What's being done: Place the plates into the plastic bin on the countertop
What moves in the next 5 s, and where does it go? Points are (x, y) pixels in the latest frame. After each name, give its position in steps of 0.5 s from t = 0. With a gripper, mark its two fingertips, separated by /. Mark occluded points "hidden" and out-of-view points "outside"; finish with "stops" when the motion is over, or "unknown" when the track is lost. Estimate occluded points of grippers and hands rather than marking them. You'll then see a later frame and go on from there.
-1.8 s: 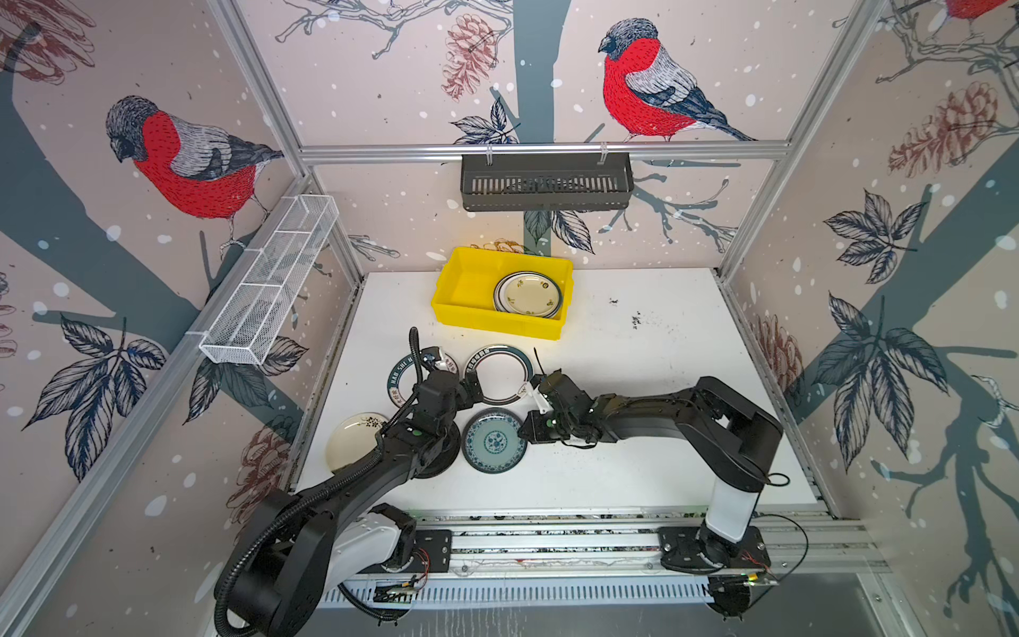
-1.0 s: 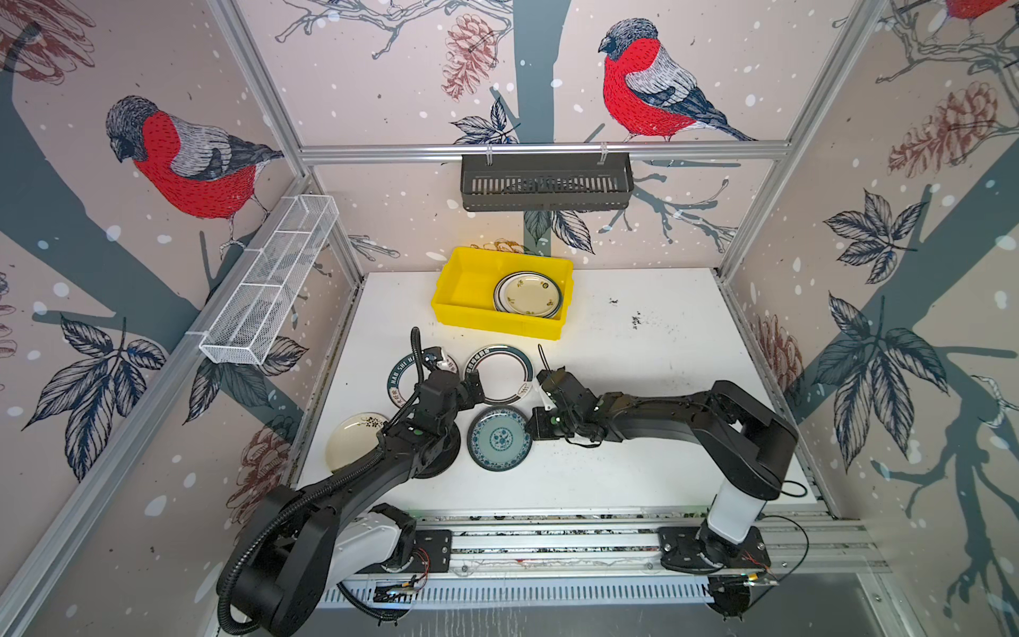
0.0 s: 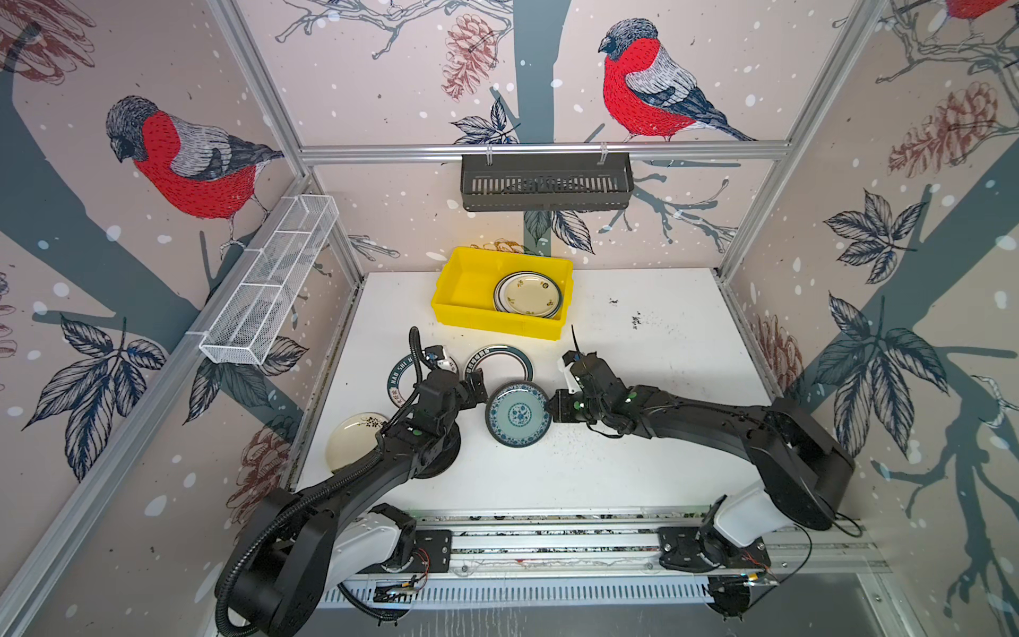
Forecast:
teal patterned plate: (519, 414) (530, 377) (543, 318) (535, 291) stops
robot's left gripper: (443, 378)/(480, 371) (458, 371)/(492, 364) (469, 361)/(501, 355) (470, 364)/(503, 358) (463, 365)/(497, 358) (462, 365)/(497, 358) (464, 363)/(498, 355) (469, 363)/(502, 354) (468, 370)/(498, 360) (460, 372)/(491, 363) (458, 376)/(489, 367)
robot's right gripper: (545, 406)/(546, 406) (558, 373)/(559, 374) (570, 319)/(571, 319) (559, 288)/(560, 289) (553, 287)/(555, 287) (546, 282)/(564, 285) (564, 283)/(583, 286) (579, 330)/(596, 333) (560, 365)/(572, 369) (531, 374)/(540, 377) (525, 381)/(534, 384)

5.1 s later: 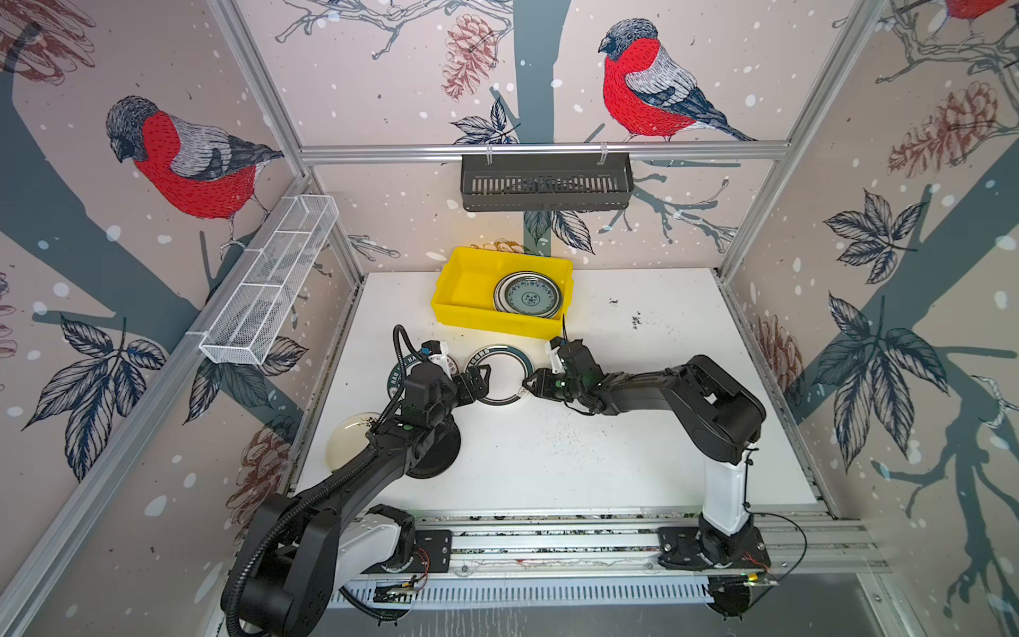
white plate with striped rim: (498, 374) (498, 375) (500, 379) (511, 377) (524, 357) (534, 314) (537, 294) (537, 288) (535, 286) (529, 293) (529, 293)
robot's left gripper: (458, 376)/(489, 368) (458, 379)/(489, 370) (458, 378)/(489, 369) (460, 380)/(490, 370) (461, 377)/(490, 367) (465, 360)/(493, 348) (467, 353)/(495, 341) (468, 352)/(496, 340) (466, 351)/(494, 338) (448, 350)/(480, 336) (432, 354)/(466, 336)
robot's right gripper: (525, 382)/(534, 384) (525, 380)/(532, 383) (532, 379)/(533, 380) (542, 374)/(542, 374) (554, 356)/(555, 357) (564, 306)/(565, 307) (566, 288)/(567, 288) (564, 285)/(564, 286) (560, 282)/(562, 283) (551, 276)/(574, 284) (555, 288)/(577, 293)

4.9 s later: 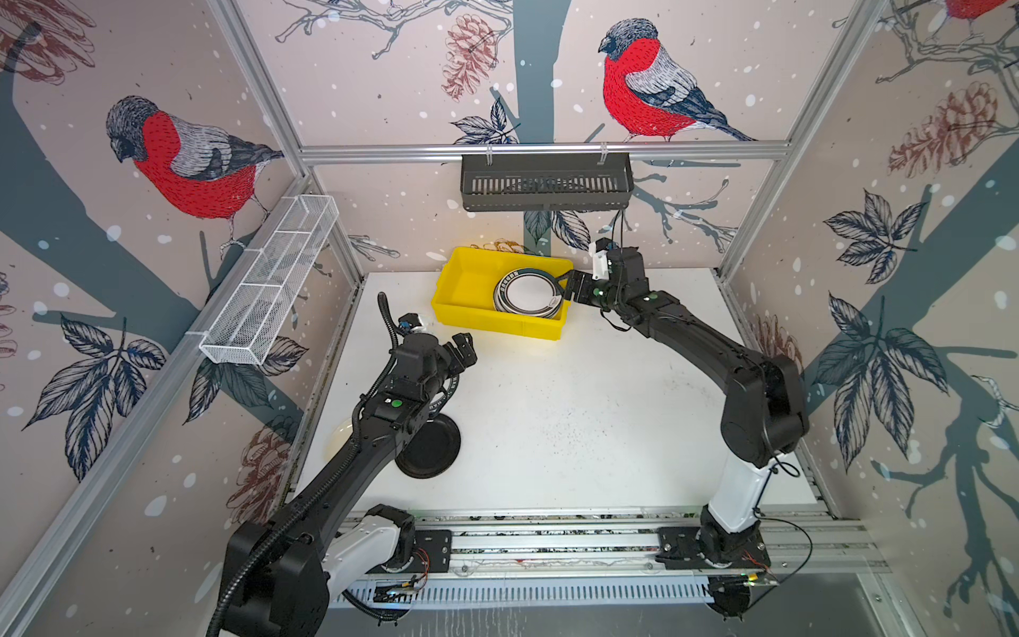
black plate: (428, 446) (428, 446) (428, 446) (428, 446) (428, 447) (433, 444) (451, 425) (483, 402) (494, 397) stops
robot's left gripper: (435, 352)/(469, 336) (412, 398)/(447, 375) (396, 448)/(428, 417) (398, 459)/(431, 429) (403, 456)/(436, 428) (408, 451)/(442, 427) (432, 427)/(467, 410) (481, 397)/(516, 387) (463, 394)/(496, 381) (447, 419)/(476, 406) (454, 417)/(474, 408)
robot's right gripper: (556, 282)/(579, 288) (548, 335)/(568, 336) (554, 341)/(573, 340) (565, 336)/(584, 337) (571, 334)/(589, 336) (572, 335)/(590, 338) (574, 335)/(592, 339) (582, 334)/(602, 339) (577, 339)/(598, 341) (568, 347)/(589, 346) (566, 345)/(588, 344)

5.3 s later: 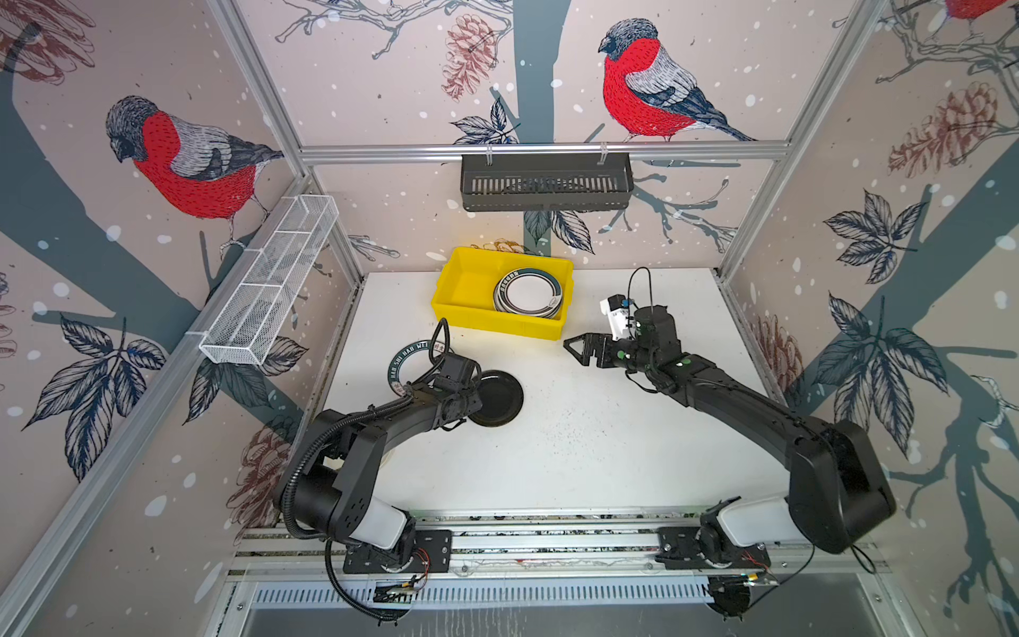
black plate: (494, 398) (503, 393) (511, 388) (518, 384) (527, 375) (537, 360) (541, 354) (541, 350) (539, 334) (537, 313) (536, 284)
robot's left gripper: (459, 407)/(474, 399) (472, 395)/(479, 391) (485, 389)/(488, 389) (489, 388)/(491, 387) (500, 379)/(502, 378) (508, 363)/(509, 362) (512, 356)/(513, 355) (513, 358)/(514, 357) (496, 349)/(521, 337) (492, 340)/(517, 327) (484, 335)/(510, 324)
robot's right gripper: (566, 344)/(589, 344) (565, 344)/(589, 345) (567, 345)/(591, 348) (568, 347)/(592, 350) (568, 351)/(591, 355) (567, 355)/(585, 360) (563, 354)/(571, 356) (565, 349)/(565, 350) (563, 340)/(564, 340) (558, 315)/(559, 315) (556, 279)/(557, 280)

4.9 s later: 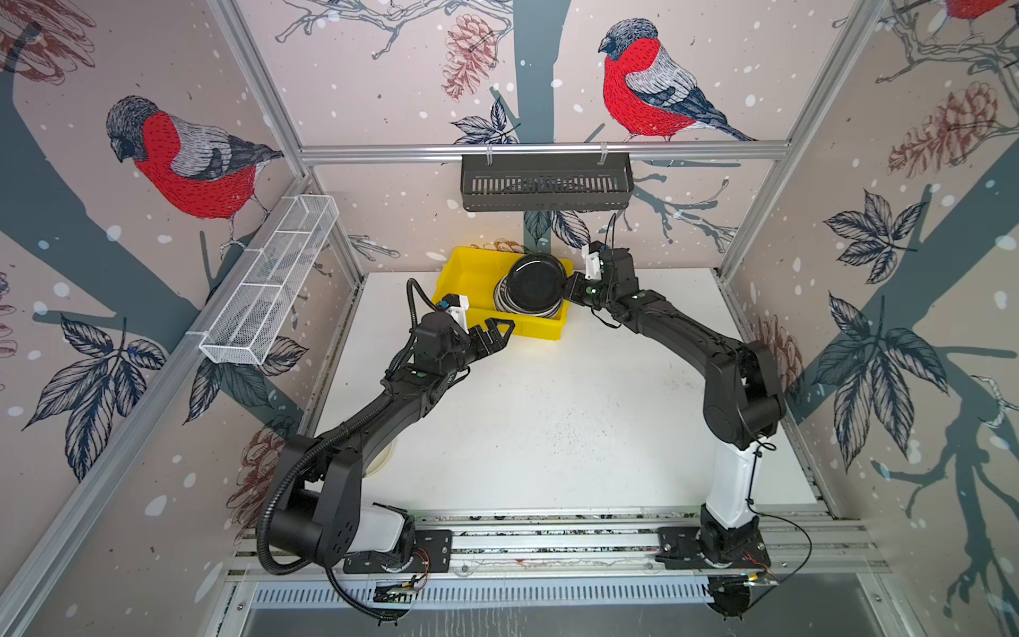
white plate with lettered green rim: (425, 371) (425, 371) (425, 371) (425, 371) (425, 371) (425, 371) (425, 371) (426, 370) (432, 365) (441, 359) (444, 363)
robot's left gripper: (488, 335)/(513, 324) (464, 336)/(494, 324) (453, 340)/(484, 326) (426, 353)/(454, 333) (408, 364)/(435, 341) (386, 379)/(406, 360) (386, 395)/(404, 378) (396, 396)/(410, 381) (403, 386)/(412, 377) (412, 379)/(414, 377) (415, 377)/(417, 376)
robot's right gripper: (559, 285)/(559, 285) (554, 283)/(554, 283) (544, 282)/(557, 288) (536, 262)/(566, 268) (549, 288)/(581, 290) (563, 306)/(593, 309) (568, 312)/(595, 315) (568, 314)/(595, 318) stops

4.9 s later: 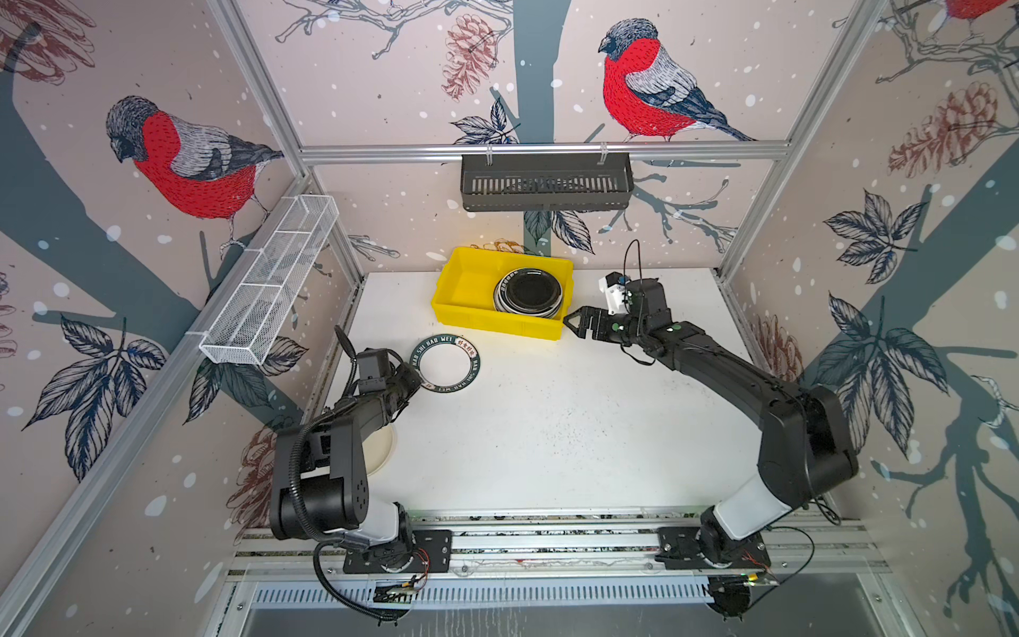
white plate with lettered green rim: (444, 363) (446, 359) (461, 341) (494, 329) (521, 322) (532, 318) (532, 304) (530, 291) stops
robot's left gripper: (415, 379)/(416, 377) (417, 371)/(418, 369) (427, 350)/(429, 349) (458, 337)/(459, 337) (489, 330)/(490, 329) (486, 332)/(496, 325) (461, 324)/(489, 313) (445, 333)/(476, 321) (443, 335)/(474, 323) (439, 335)/(470, 322) (417, 344)/(451, 325)
robot's right gripper: (566, 320)/(591, 325) (566, 322)/(590, 327) (554, 326)/(577, 329) (548, 328)/(560, 330) (552, 327)/(556, 328) (557, 322)/(558, 323) (561, 302)/(562, 303) (557, 289)/(558, 289) (554, 285)/(555, 285) (546, 281)/(562, 290) (548, 278)/(575, 284)

